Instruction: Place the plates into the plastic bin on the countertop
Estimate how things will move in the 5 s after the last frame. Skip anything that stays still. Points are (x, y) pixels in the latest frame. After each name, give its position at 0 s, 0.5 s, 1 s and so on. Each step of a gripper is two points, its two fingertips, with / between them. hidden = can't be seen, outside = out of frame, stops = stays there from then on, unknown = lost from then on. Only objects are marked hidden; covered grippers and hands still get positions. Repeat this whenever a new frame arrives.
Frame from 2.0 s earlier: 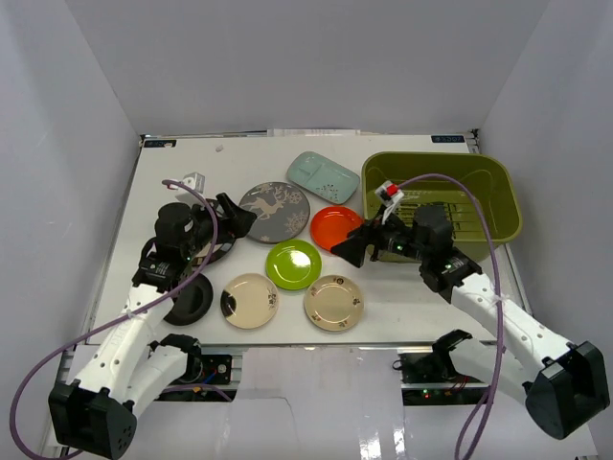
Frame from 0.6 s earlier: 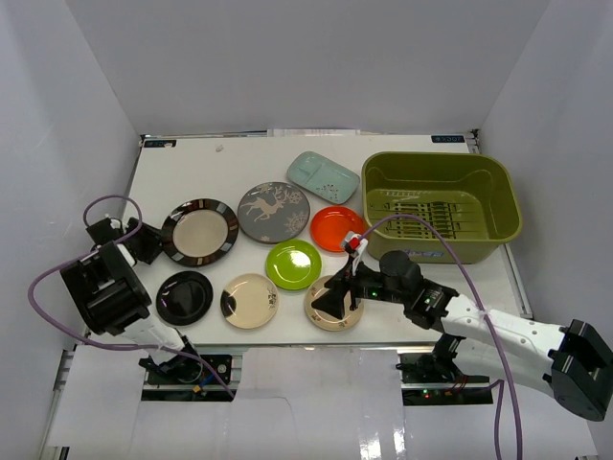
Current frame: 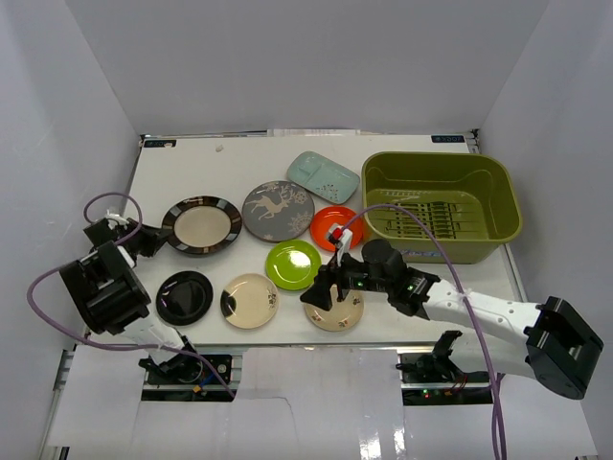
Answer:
cream plate with dark striped rim: (201, 225) (233, 210) (262, 216) (295, 221) (417, 174) (417, 211) (410, 214) stops
grey reindeer plate: (278, 211) (278, 211) hidden hidden (278, 211) (278, 211) (284, 207) (263, 216) (279, 204) (296, 208) (363, 179)
robot's left gripper: (171, 231)/(171, 231) (180, 199)/(180, 199) (231, 213)/(231, 213) (230, 209)/(237, 203) (227, 221)/(234, 206) (244, 224)/(257, 212) (255, 215)/(255, 215) (236, 220)/(236, 220) (244, 206)/(244, 206) (261, 207)/(261, 207) (260, 184)/(268, 178)
robot's right gripper: (300, 297)/(312, 280) (275, 257)/(291, 242) (295, 212)/(312, 209) (322, 204)/(323, 204) (449, 176)/(449, 177) (437, 211)/(445, 217) (431, 193)/(452, 208) (406, 199)/(429, 208) (324, 214)/(343, 207) (323, 206)/(329, 205) (385, 181)/(386, 181)

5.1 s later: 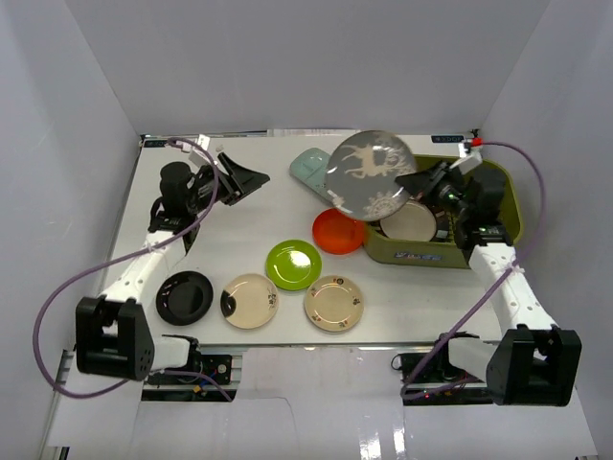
grey reindeer plate: (371, 175) (423, 201) (424, 216) (422, 218) (412, 217) stops
pale teal rectangular plate: (325, 175) (325, 175) (325, 175) (325, 175) (307, 195) (266, 158) (276, 196) (284, 208) (388, 199) (419, 213) (414, 215)
orange plate: (338, 231) (338, 231) (338, 231) (338, 231) (337, 243) stops
robot's left gripper: (261, 184)/(269, 178) (285, 195)/(295, 185) (292, 186)/(303, 178) (298, 178)/(301, 175) (284, 188)/(284, 187) (234, 153)/(234, 152) (248, 183)/(248, 183) (255, 192)/(255, 192) (257, 216)/(269, 212) (277, 241)/(292, 238) (255, 252)/(273, 249)
robot's right gripper: (397, 178)/(397, 178) (446, 207)/(446, 208) (439, 208)/(457, 227) (464, 201)/(486, 222) (426, 193)/(447, 203) (319, 190)/(340, 175) (305, 197)/(324, 185) (305, 214)/(306, 214) (420, 191)/(421, 191) (428, 224)/(437, 228) (425, 199)/(452, 210)

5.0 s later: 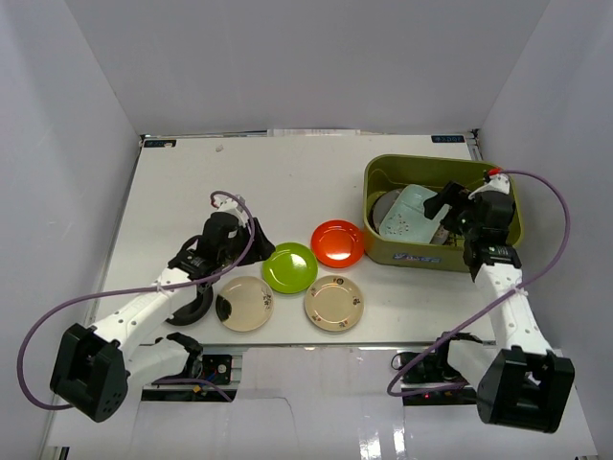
lime green plate: (289, 267) (289, 267) (289, 267) (286, 256) (287, 221) (311, 201) (363, 197) (408, 203) (405, 211) stops
beige plate with small motifs: (333, 303) (333, 303) (333, 303) (327, 301) (321, 303) (355, 243) (416, 214) (421, 221) stops
robot's left gripper: (256, 251)/(274, 247) (255, 265)/(272, 262) (262, 264)/(272, 262) (264, 255)/(264, 255) (259, 219)/(259, 219) (269, 191)/(269, 191) (330, 189)/(330, 189) (382, 192)/(382, 192) (363, 178)/(387, 182) (211, 228)/(229, 218) (192, 265)/(213, 254)
robot's right gripper: (426, 201)/(452, 213) (395, 244)/(401, 243) (371, 300)/(385, 303) (343, 316)/(351, 316) (346, 307)/(346, 307) (398, 214)/(398, 214) (439, 219)/(442, 220) (467, 182)/(480, 188) (401, 199)/(414, 199) (279, 287)/(295, 277) (261, 294)/(262, 294)

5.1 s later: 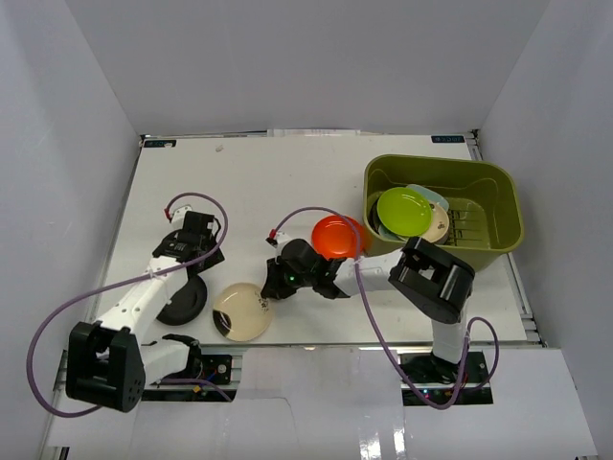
cream plate with dark patch: (242, 311) (303, 212) (406, 187) (416, 215) stops
black plate: (179, 298) (179, 298) (178, 295) (175, 288) (234, 250) (289, 247) (372, 191) (421, 225) (414, 213) stops
robot's left gripper: (193, 266)/(213, 257) (196, 267)/(210, 264) (194, 273)/(215, 269) (197, 278)/(198, 278) (249, 240)/(251, 240) (309, 239)/(311, 240) (412, 184)/(414, 185) (450, 215)/(451, 216) (438, 171)/(462, 192) (284, 213)/(302, 211) (301, 245)/(315, 241)
robot's right gripper: (263, 291)/(263, 291) (333, 201)/(334, 201) (445, 200)/(446, 201) (435, 193)/(449, 199) (362, 216)/(377, 212) (356, 209)/(373, 207) (464, 170)/(464, 170) (536, 182)/(536, 182) (516, 190)/(516, 190) (425, 200)/(436, 201) (406, 215)/(415, 215)

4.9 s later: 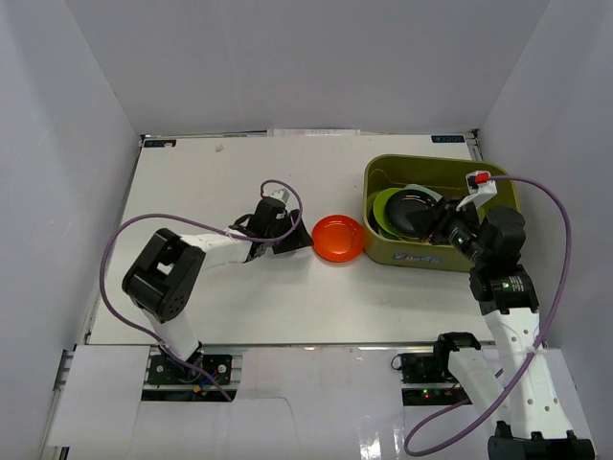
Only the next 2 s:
orange plate: (338, 238) (328, 228) (324, 207) (381, 206) (414, 209)
robot's left gripper: (296, 246)/(312, 242) (309, 235)/(309, 235) (305, 189)/(305, 189) (376, 183)/(376, 183) (381, 178)/(408, 183)
robot's right gripper: (407, 212)/(417, 212) (397, 222)/(406, 222) (410, 207)/(411, 207) (454, 197)/(454, 197) (441, 198)/(452, 199)

